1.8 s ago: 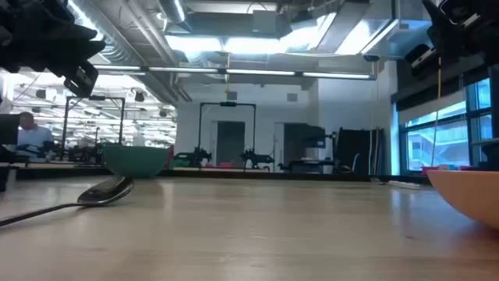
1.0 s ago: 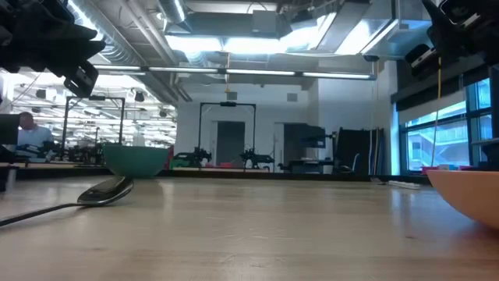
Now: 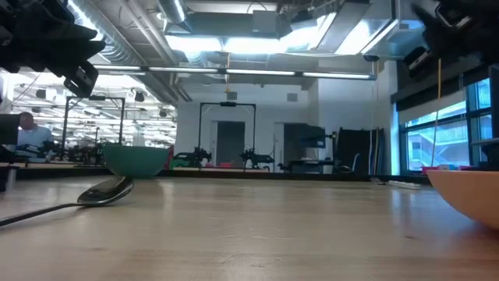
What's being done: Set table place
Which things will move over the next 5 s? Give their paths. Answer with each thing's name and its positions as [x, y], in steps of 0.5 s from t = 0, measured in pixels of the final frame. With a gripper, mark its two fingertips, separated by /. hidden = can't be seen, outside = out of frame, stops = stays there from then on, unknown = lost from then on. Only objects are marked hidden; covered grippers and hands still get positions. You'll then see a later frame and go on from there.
orange plate: [473, 195] [473, 195] [473, 195] [473, 195] [473, 195] [473, 195] [473, 195] [473, 195] [468, 153] [460, 148] [423, 182]
robot's left gripper: [102, 44]/[94, 36] [121, 48]/[117, 41] [117, 4]/outside outside outside outside outside outside stops
robot's right gripper: outside/[411, 5] [390, 9]/[385, 21] outside outside outside outside outside outside outside outside outside

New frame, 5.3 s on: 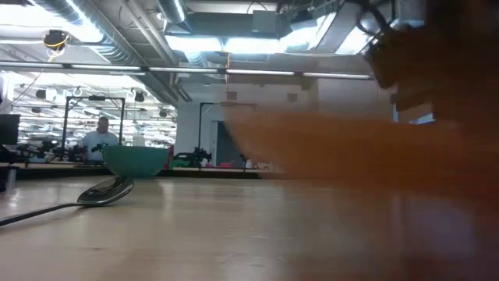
orange plate: [374, 150] [261, 62] [259, 151] [255, 179] [251, 181] [248, 183] stops
robot's left gripper: outside outside outside outside outside [156, 7]/[158, 1] [159, 43]/[162, 40] [170, 110]/[173, 109] [163, 136]/[167, 135] [161, 146]/[165, 146] [162, 146]/[165, 146]
robot's right gripper: [462, 147]/[462, 148] [313, 79]/[314, 79] [314, 150]/[315, 151] [296, 169]/[300, 170] [278, 118]/[282, 122] outside outside outside outside outside outside

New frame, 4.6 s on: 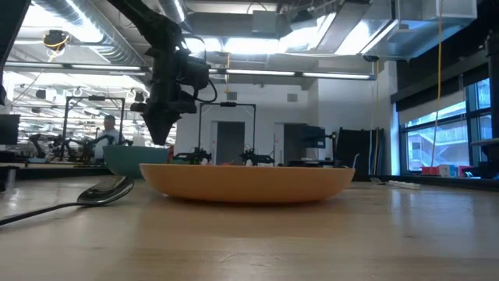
green bowl: [136, 161] [136, 161] [143, 140] [151, 112] [236, 89] [257, 103] [248, 144] [251, 151] [245, 150] stops
robot's left gripper: [161, 146]/[164, 146] [159, 148]/[163, 148] [146, 164]/[147, 164] [159, 111]/[159, 111] [237, 82]/[237, 81] [260, 94]/[260, 94] [246, 144]/[246, 144] [241, 157]/[240, 157] [241, 147]/[242, 143] [245, 51]/[251, 40] outside

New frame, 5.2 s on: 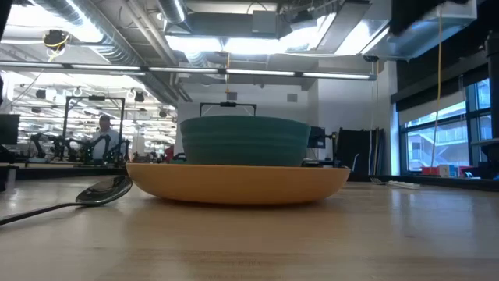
white-handled fork: [396, 183] [396, 183] [396, 183] [396, 183] [396, 183] [396, 183] [396, 183] [396, 183] [395, 184] [378, 168] [363, 117]
robot's right gripper: [391, 34]/[397, 36] [423, 107]/[429, 105] [397, 125]/[404, 124] [386, 135]/[394, 134] [393, 144]/[407, 145] [391, 167]/[405, 170] [390, 176]/[404, 179] [388, 186]/[401, 188] [396, 190]/[399, 191] [378, 177]/[380, 178] [358, 123]/[360, 124]

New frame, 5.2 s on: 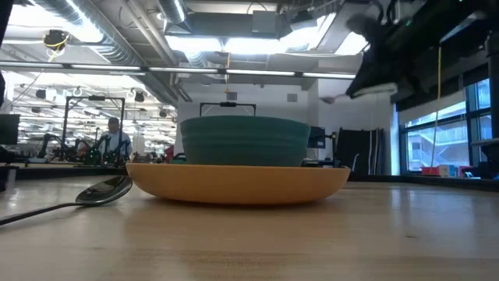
white-handled fork: [359, 93] [379, 125] [396, 160] [399, 195] [394, 196] [404, 196] [415, 196] [417, 197] [399, 196] [393, 197] [393, 197]
robot's right gripper: [348, 96]/[349, 97] [375, 108]/[377, 110] [383, 162]/[386, 163] [382, 199]/[386, 199] [380, 183]/[400, 185] [380, 67]/[390, 74] [445, 195]/[447, 196] [435, 215]/[435, 215] [412, 213]/[412, 213] [416, 166]/[418, 167] [392, 20]/[393, 22]

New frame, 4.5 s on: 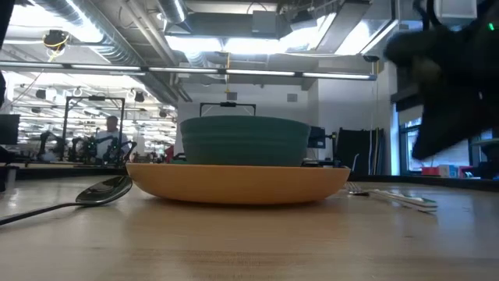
green bowl: [245, 150] [245, 150] [245, 150] [245, 150] [245, 150] [245, 150] [245, 150] [247, 150] [255, 151] stops
metal spoon: [75, 201] [75, 201] [75, 201] [75, 201] [75, 201] [75, 201] [75, 201] [72, 193] [78, 145] [90, 45] hidden
robot's left gripper: outside outside [165, 4]/outside outside/[28, 25] [41, 189]/[73, 180] [52, 201]/[84, 192] [52, 230]/[84, 224] [53, 234]/[56, 234] [75, 173]/[75, 173] [91, 18]/[91, 18] [218, 24]/[218, 24]
robot's right gripper: [416, 166]/[418, 167] [392, 20]/[393, 22] [406, 3]/[406, 4] [413, 20]/[413, 21] [413, 20]/[412, 21] [412, 20]/[412, 21] [412, 19]/[412, 21] [412, 19]/[412, 21] [412, 19]/[412, 21] [412, 19]/[412, 20] [411, 15]/[411, 17]

